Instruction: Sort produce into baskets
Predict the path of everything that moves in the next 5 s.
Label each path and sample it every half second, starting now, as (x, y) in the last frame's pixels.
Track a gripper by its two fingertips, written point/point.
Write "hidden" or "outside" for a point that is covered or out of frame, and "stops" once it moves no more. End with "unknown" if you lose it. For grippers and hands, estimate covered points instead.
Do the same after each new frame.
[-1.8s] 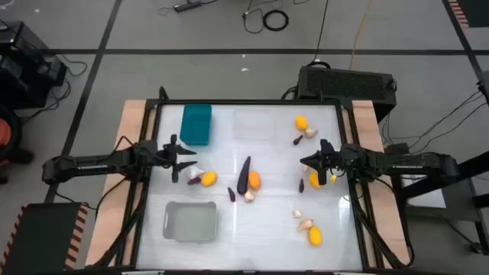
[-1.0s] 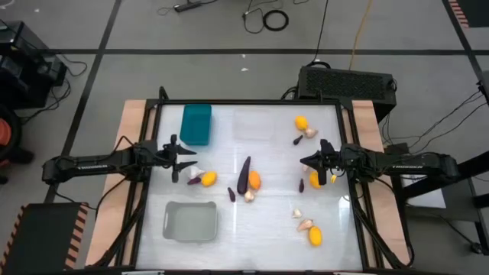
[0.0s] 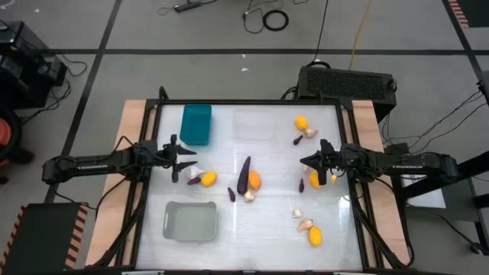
robot's left gripper: (197, 155)/(198, 162) (197, 155)/(198, 162) (197, 155)/(198, 162) (196, 150)/(197, 158) (197, 151)/(198, 159) (197, 151)/(198, 158) (201, 148)/(201, 155) (231, 162)/(230, 170) (247, 162)/(250, 167) stops
robot's right gripper: (300, 161)/(300, 161) (300, 161)/(300, 161) (300, 161)/(300, 161) (300, 161)/(300, 160) (302, 146)/(302, 145) (302, 145)/(302, 145) (298, 148)/(298, 147) (298, 155)/(298, 155) stops

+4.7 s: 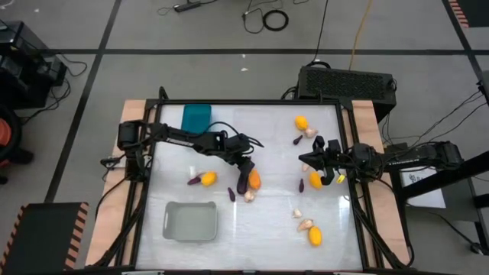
large purple eggplant: (244, 176) (238, 176) (233, 175) (228, 158) (203, 135) (189, 128) (189, 129) stops
small purple eggplant: (231, 195) (225, 200) (219, 205) stops
robot's left gripper: (244, 160)/(249, 164) (244, 162)/(248, 166) (245, 163)/(248, 166) (251, 151)/(252, 153) (210, 114)/(212, 116) (197, 110)/(199, 111) (196, 112)/(199, 113) (194, 110)/(200, 113) (204, 116)/(210, 120) (218, 155)/(220, 161) (234, 195)/(232, 203)

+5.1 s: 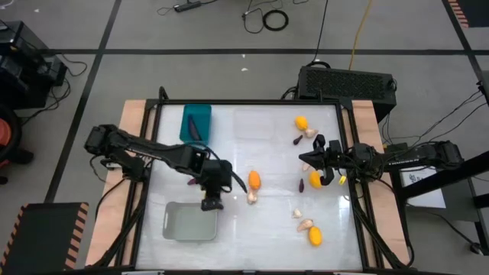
robot's left gripper: (220, 190)/(220, 198) (197, 177)/(197, 185) (201, 178)/(200, 186) (197, 176)/(196, 184) (197, 178)/(197, 185) (202, 178)/(202, 180) (208, 149)/(208, 151) (204, 119)/(204, 121) (195, 116)/(196, 118) (197, 117)/(200, 123) (211, 130)/(213, 137)
robot's right gripper: (299, 157)/(299, 156) (299, 157)/(299, 156) (299, 157)/(299, 157) (288, 163)/(288, 163) (283, 163)/(283, 163) (283, 163)/(283, 163) (283, 163)/(283, 163) (270, 172)/(270, 172) (259, 178)/(259, 178) (258, 178)/(258, 178) (264, 169)/(264, 169)

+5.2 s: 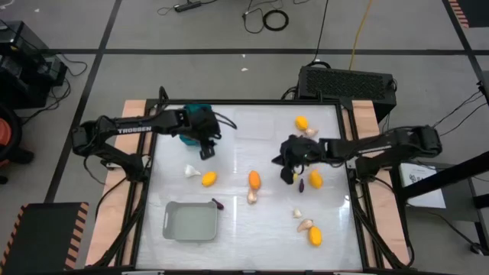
small purple eggplant: (298, 140) hidden hidden hidden (278, 121) hidden hidden hidden hidden hidden hidden
robot's left gripper: (215, 138)/(217, 145) (225, 153)/(225, 161) (212, 122)/(215, 131) (216, 129)/(218, 137) (216, 129)/(218, 137) (216, 131)/(218, 139) (217, 135)/(219, 143) (216, 131)/(218, 139) (215, 130)/(218, 138) (214, 126)/(217, 134) (214, 126)/(217, 134)
robot's right gripper: (273, 161)/(273, 161) (296, 147)/(297, 142) (302, 148)/(299, 140) (300, 140)/(297, 132) (286, 120)/(290, 112) (284, 129)/(288, 122) (279, 129)/(284, 122) (279, 129)/(284, 123) (280, 130)/(285, 124) (282, 129)/(284, 126) (284, 126)/(284, 125)

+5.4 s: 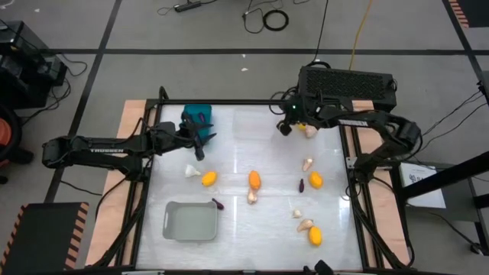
small purple eggplant: hidden (225, 121) (210, 126) (202, 132) stops
robot's left gripper: (213, 125)/(216, 133) (203, 115)/(208, 121) (177, 109)/(184, 112) (176, 109)/(183, 113) (178, 109)/(185, 113) (197, 114)/(202, 119) (198, 118)/(203, 124) stops
robot's right gripper: (285, 114)/(285, 114) (247, 121)/(247, 121) (211, 128)/(211, 128) (203, 131)/(203, 129) (219, 132)/(221, 125) (269, 146)/(270, 139) (290, 173)/(293, 166) (300, 180)/(309, 176) (295, 183)/(304, 179) (297, 186)/(304, 180) (298, 180)/(300, 179)

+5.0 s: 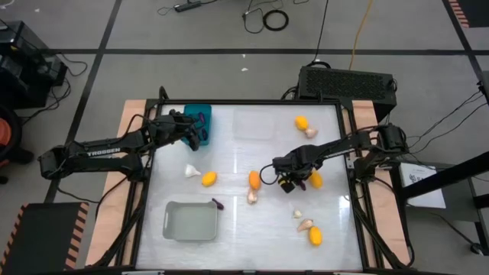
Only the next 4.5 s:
small purple eggplant: (302, 184) hidden (214, 128) (204, 128) (200, 133) stops
robot's left gripper: (200, 120)/(204, 126) (200, 120)/(204, 126) (191, 115)/(197, 119) (182, 114)/(188, 118) (181, 115)/(188, 119) (197, 125)/(202, 130) (205, 126)/(209, 132) stops
robot's right gripper: (298, 180)/(300, 179) (268, 163)/(268, 163) (219, 124)/(219, 124) (198, 119)/(199, 118) (209, 114)/(213, 110) (247, 126)/(250, 121) (245, 193)/(244, 187) (231, 207)/(229, 200) (226, 210)/(224, 200) (221, 216)/(218, 198)

